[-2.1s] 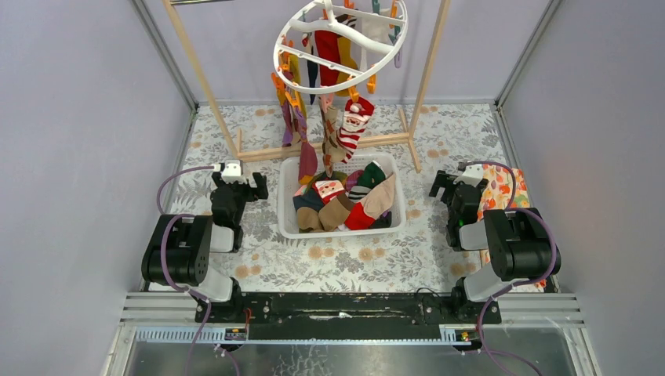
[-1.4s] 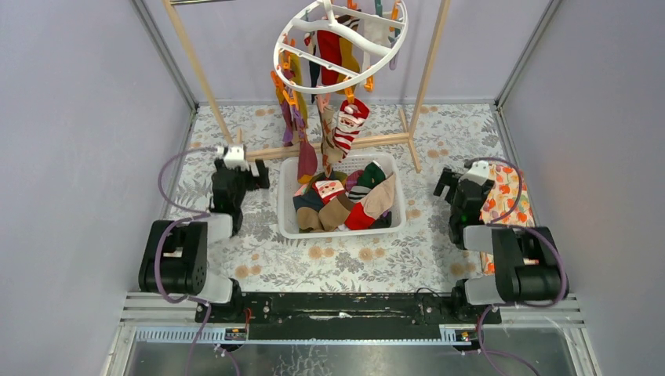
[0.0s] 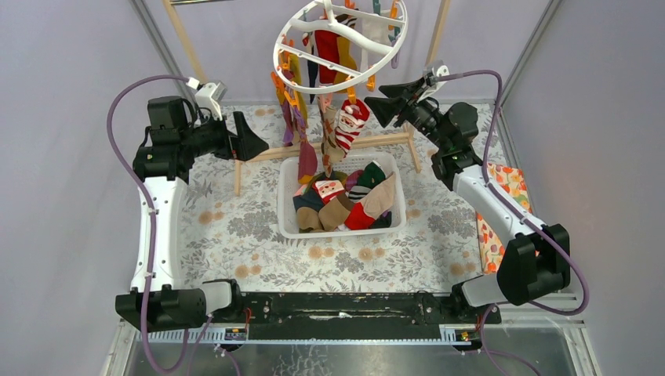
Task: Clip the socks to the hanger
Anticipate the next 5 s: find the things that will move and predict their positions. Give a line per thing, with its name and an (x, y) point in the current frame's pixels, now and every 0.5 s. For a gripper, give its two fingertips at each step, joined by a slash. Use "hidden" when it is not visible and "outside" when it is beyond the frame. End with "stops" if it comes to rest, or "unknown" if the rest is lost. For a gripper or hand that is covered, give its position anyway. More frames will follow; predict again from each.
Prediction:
white round clip hanger: (341, 45) (339, 45) (338, 46) (334, 49) (329, 52) (319, 51) (310, 52) stops
robot's left gripper: (245, 141)/(269, 145) (251, 149)/(273, 153) (255, 149)/(275, 154) (258, 150)/(277, 156) (260, 137)/(276, 144) (272, 127)/(279, 130) (277, 108)/(287, 107) (279, 105)/(286, 105) (287, 105)/(288, 105) stops
robot's right gripper: (365, 98)/(379, 87) (360, 87)/(374, 78) (364, 87)/(372, 83) (356, 98)/(363, 93) (317, 113)/(323, 109) (293, 118)/(297, 116) (281, 127)/(286, 124) (280, 123)/(286, 120) (278, 124)/(285, 121) (304, 123)/(316, 123) (294, 121)/(291, 124)

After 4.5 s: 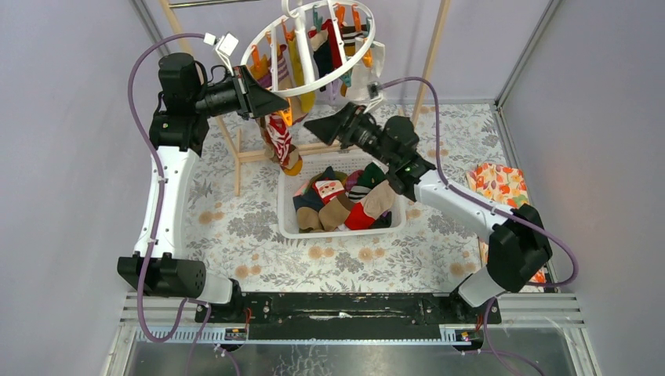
robot's left gripper: (287, 102)/(289, 102) (287, 102)/(289, 103) (287, 103)/(289, 103) (278, 109)/(292, 109) (265, 115)/(285, 115) (268, 108)/(286, 107) (274, 102)/(289, 101) (279, 100)/(285, 99) stops
robot's right gripper: (303, 124)/(315, 124) (295, 121)/(291, 124) (285, 122)/(283, 123) (285, 121)/(284, 121) (285, 118)/(288, 117) (279, 120)/(283, 118) (276, 118)/(280, 116) (277, 119)/(281, 117) (276, 140)/(308, 128) (344, 163)/(373, 157) (365, 189)/(385, 186)

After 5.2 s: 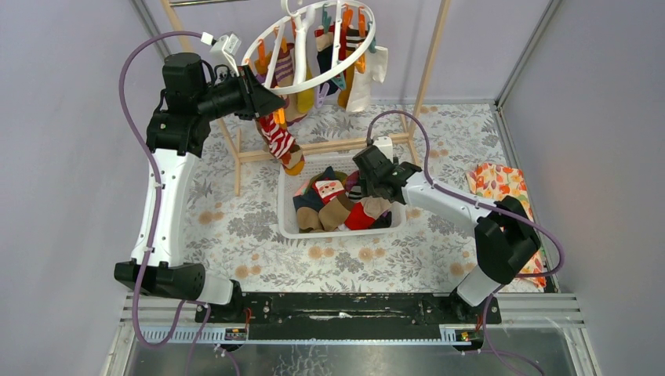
beige and red reindeer sock: (372, 204) (370, 205) (364, 177) (350, 183) (343, 188) (339, 194) (339, 198) stops
robot's right gripper: (369, 188)/(388, 187) (377, 187)/(377, 187) (366, 152)/(366, 152) (347, 153)/(347, 153) (342, 165)/(355, 164) (344, 193)/(357, 174) (338, 218)/(340, 203) (337, 213)/(339, 200) (335, 196)/(335, 196) (328, 187)/(328, 187) (317, 169)/(317, 169)

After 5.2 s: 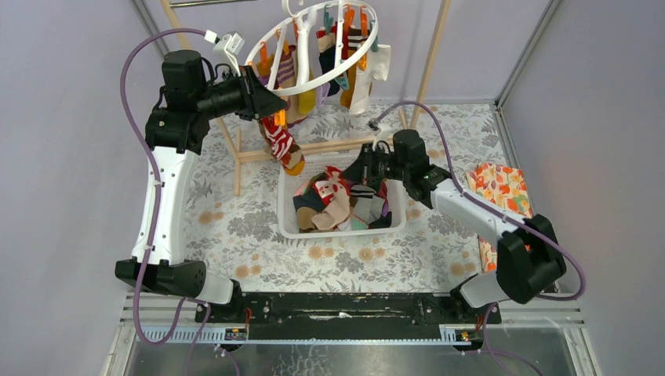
white round clip hanger: (312, 49) (312, 49) (313, 49) (315, 50) (321, 53) (326, 55) stops
beige and red reindeer sock: (336, 203) (339, 202) (342, 202) (336, 198) (315, 188) (300, 177) (292, 174) (296, 163) (293, 162) stops
robot's left gripper: (283, 103)/(287, 103) (283, 104)/(287, 105) (284, 106)/(288, 107) (285, 107)/(289, 107) (290, 111)/(294, 112) stops
robot's right gripper: (341, 175)/(341, 175) (349, 183)/(358, 186) (358, 181)/(362, 181) (345, 161)/(345, 161) (319, 152)/(319, 152) (303, 143)/(303, 143) (293, 140)/(293, 140) (293, 137)/(293, 137) (293, 135)/(293, 135) (293, 131)/(293, 131) (296, 127)/(296, 127)

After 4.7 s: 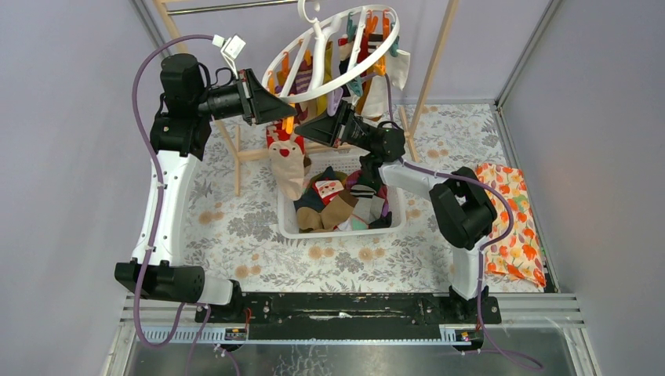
white round clip hanger: (329, 56) (329, 56) (329, 56) (330, 57) (329, 56) (325, 54) (322, 52) stops
robot's left gripper: (295, 110)/(297, 110) (295, 109)/(297, 109) (295, 108)/(297, 109) (295, 109)/(296, 109) (293, 110)/(299, 113) (286, 120)/(297, 127) (289, 127)/(289, 128) (286, 123)/(287, 124) (285, 125)/(285, 126) (282, 125)/(283, 125) (279, 125)/(279, 125)
robot's right gripper: (294, 129)/(294, 129) (295, 126)/(295, 126) (293, 124)/(293, 124) (297, 121)/(297, 121) (295, 117)/(295, 117) (298, 113)/(296, 113) (307, 124)/(302, 125) (331, 107)/(331, 103) (324, 97)/(322, 94) (330, 97)/(325, 92) (329, 94)/(327, 93)

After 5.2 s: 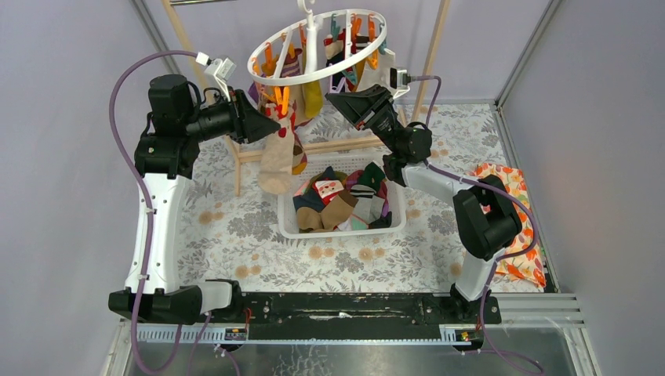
beige and red reindeer sock: (277, 151) (269, 149) (268, 142) (275, 127) (281, 117) (277, 121) (273, 121) (276, 119) stops
robot's left gripper: (274, 122)/(281, 125) (256, 113)/(276, 118) (270, 113)/(289, 118) (286, 94)/(304, 99) (295, 94)/(311, 98) (297, 89)/(308, 91) (295, 85)/(305, 86) (294, 84)/(300, 83) (291, 81)/(297, 80) (285, 79)/(291, 79) (285, 82)/(292, 82)
robot's right gripper: (328, 94)/(327, 93) (305, 99)/(308, 97) (300, 104)/(304, 101) (293, 103)/(298, 101) (292, 102)/(297, 100) (290, 101)/(295, 98) (289, 100)/(295, 98) (289, 102)/(294, 99) (281, 120)/(312, 106) (332, 158)/(358, 152) (360, 180)/(380, 178)

